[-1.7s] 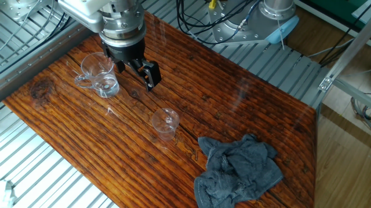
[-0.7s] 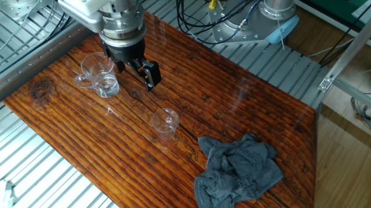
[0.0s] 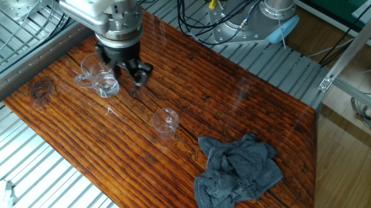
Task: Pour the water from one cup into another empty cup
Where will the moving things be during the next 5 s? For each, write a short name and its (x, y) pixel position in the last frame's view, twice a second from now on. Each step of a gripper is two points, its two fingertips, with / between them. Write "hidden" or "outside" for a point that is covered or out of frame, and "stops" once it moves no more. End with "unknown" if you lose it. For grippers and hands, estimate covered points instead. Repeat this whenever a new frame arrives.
gripper: (128, 82)/(128, 82) (119, 82)/(118, 81) (119, 81)/(119, 81) (133, 87)/(132, 87) (136, 87)/(135, 87) (130, 82)/(129, 82) (134, 82)/(133, 82) (134, 83)/(133, 83) (110, 79)/(109, 79) (88, 64)/(87, 64) (86, 64)/(72, 65)

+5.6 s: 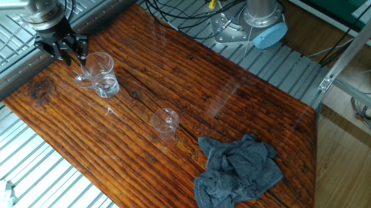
clear glass mug with handle: (100, 76) (100, 76) (100, 76) (100, 76) (100, 76) (100, 76) (100, 77) (100, 76) (99, 73) (95, 69) (94, 70)
gripper: (86, 64)/(72, 65) (89, 65)/(78, 66) (87, 66)/(77, 67) (90, 67)/(80, 68) (90, 69)/(81, 70) (89, 70)/(82, 72) (87, 71)/(85, 72) (86, 70)/(85, 70) (85, 67)/(84, 67) (79, 60)/(79, 60) (80, 62)/(80, 62)

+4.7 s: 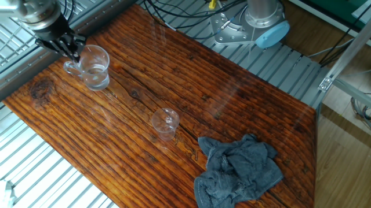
clear glass mug with handle: (93, 68) (96, 71) (101, 73) (103, 75) (106, 76) (104, 77) (101, 76) (118, 89) (127, 95) (125, 89) (124, 90)
gripper: (79, 61)/(78, 61) (82, 63)/(81, 63) (89, 66)/(89, 66) (95, 67)/(95, 67) (97, 68)/(97, 68) (92, 68)/(92, 68) (91, 68)/(91, 67) (108, 77)/(107, 77) (119, 85)/(119, 85) (117, 79)/(117, 79) (117, 78)/(116, 78)

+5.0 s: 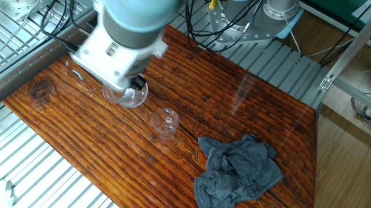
clear glass mug with handle: (124, 90) (130, 95) (133, 100) (135, 101) stops
gripper: (117, 78)/(117, 78) (125, 83)/(125, 83) (130, 86)/(129, 86) (132, 86)/(132, 86) stops

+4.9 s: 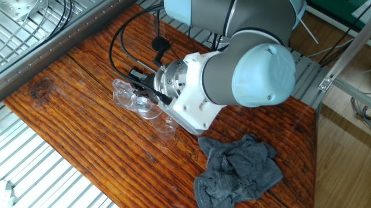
gripper: (134, 86)/(134, 86) (135, 86)/(135, 86) (135, 85)/(135, 85) (137, 86)/(136, 85) (141, 87)/(140, 87) (142, 88)/(142, 88) (142, 88)/(142, 88) (140, 87)/(140, 87) stops

